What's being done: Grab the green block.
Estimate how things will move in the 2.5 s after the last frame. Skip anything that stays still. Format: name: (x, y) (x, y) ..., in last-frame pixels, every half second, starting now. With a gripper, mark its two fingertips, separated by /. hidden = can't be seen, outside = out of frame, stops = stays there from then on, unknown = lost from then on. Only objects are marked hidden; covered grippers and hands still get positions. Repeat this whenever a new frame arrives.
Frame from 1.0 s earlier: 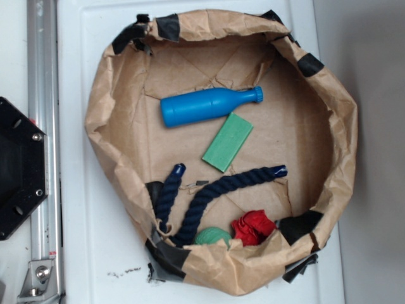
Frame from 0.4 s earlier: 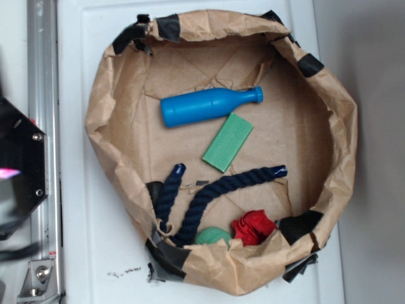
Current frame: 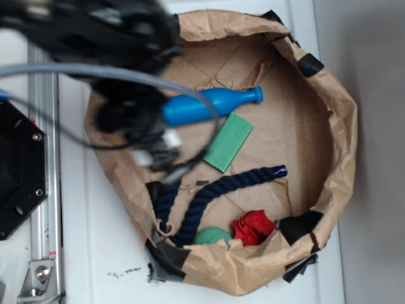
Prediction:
green block: (228, 142) (228, 142) (236, 137) (229, 131) (209, 124) (194, 119)
black robot gripper: (163, 160)/(132, 98) (234, 162)/(183, 118) (255, 154)/(212, 122) (243, 147)/(214, 117) (218, 142)/(202, 108) (197, 137)/(192, 101)

